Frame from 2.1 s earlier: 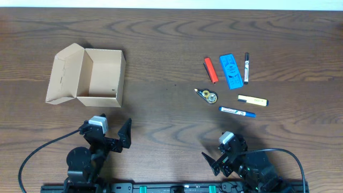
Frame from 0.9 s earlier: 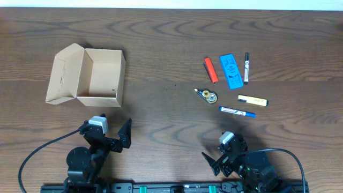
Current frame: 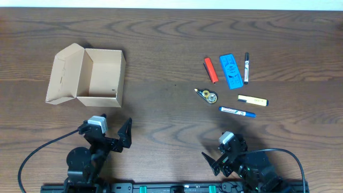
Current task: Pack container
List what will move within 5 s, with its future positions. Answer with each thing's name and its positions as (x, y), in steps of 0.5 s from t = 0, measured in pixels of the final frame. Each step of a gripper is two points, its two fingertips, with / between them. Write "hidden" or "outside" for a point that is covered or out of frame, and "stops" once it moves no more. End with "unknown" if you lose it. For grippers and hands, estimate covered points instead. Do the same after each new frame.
open cardboard box: (87, 76) (87, 76) (87, 76) (88, 76) (99, 72) (136, 69) (164, 73) (177, 75) stops
robot's left gripper: (106, 115)/(130, 119) (99, 103)/(125, 106) (94, 72)/(121, 72) (103, 76)/(128, 77) (129, 81)/(130, 82) (170, 96)/(170, 96) (178, 101)/(178, 106) (173, 79)/(183, 104) (173, 85)/(178, 95) (171, 89)/(176, 94) (163, 93)/(167, 98)

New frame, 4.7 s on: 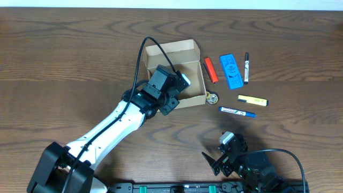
open cardboard box: (175, 75) (175, 76) (176, 76) (176, 76) (179, 80) (174, 78) (168, 69) (166, 74) (164, 77) (164, 78) (162, 80)
red stapler: (211, 70) (211, 70) (211, 70) (211, 70) (212, 70) (217, 72) stops
robot's left gripper: (169, 92)/(174, 97) (158, 90)/(163, 96) (154, 78)/(162, 86) (133, 76)/(153, 82) (148, 88)/(151, 89) (147, 86)/(147, 86) (136, 78)/(136, 78) (137, 87)/(137, 87) (138, 88)/(139, 88) (129, 88)/(149, 87) (117, 82)/(146, 85)

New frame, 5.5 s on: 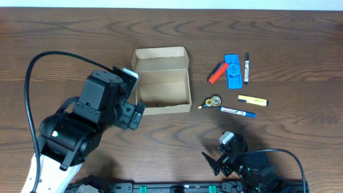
robot's right gripper: (203, 153)/(223, 135) (203, 153)/(223, 135) (199, 151)/(218, 135) (199, 145)/(219, 130) (207, 110)/(234, 98) (215, 97)/(242, 90) (231, 78)/(257, 73) (228, 76)/(251, 71) (226, 75)/(247, 70) (227, 71)/(240, 68) (228, 70)/(239, 68)

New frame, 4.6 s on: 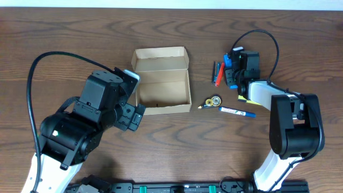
blue whiteboard eraser: (232, 71) (232, 71) (240, 55) (199, 69) (168, 83) (158, 92) (158, 96) (159, 95) (160, 95) (160, 99) (160, 101)
robot's right gripper: (227, 71)/(240, 68) (228, 70)/(239, 68) (235, 53)/(248, 52) (185, 68)/(196, 60) (162, 93)/(168, 81) (155, 99)/(158, 87) (155, 101)/(157, 88) (160, 102)/(162, 90) (160, 102)/(161, 88) (160, 104)/(160, 91) (160, 106)/(160, 91)

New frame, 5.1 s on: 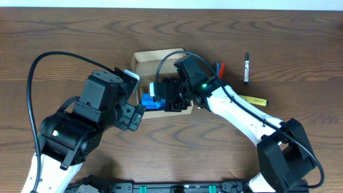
red stapler: (218, 73) (218, 73) (218, 73) (218, 73) (218, 73) (218, 73) (218, 75) (216, 77) (208, 52) hidden hidden
robot's right gripper: (160, 107)/(159, 89) (162, 93)/(166, 70) (196, 63)/(219, 46) (202, 63)/(227, 64) (206, 62)/(229, 67) (206, 68)/(228, 73) (212, 69)/(221, 71) (214, 73)/(220, 74) (202, 43)/(208, 42) (161, 71)/(164, 66) (157, 92)/(156, 86)

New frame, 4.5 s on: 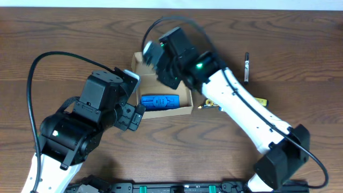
robot's right gripper: (161, 71)/(164, 66) (157, 92)/(156, 86) (153, 92)/(152, 87) (152, 97)/(150, 83) (159, 81)/(166, 51) (186, 73)/(207, 49) (214, 73)/(241, 81) (205, 87)/(222, 103) (203, 96)/(215, 110) (205, 96)/(216, 111) (206, 99)/(212, 108)

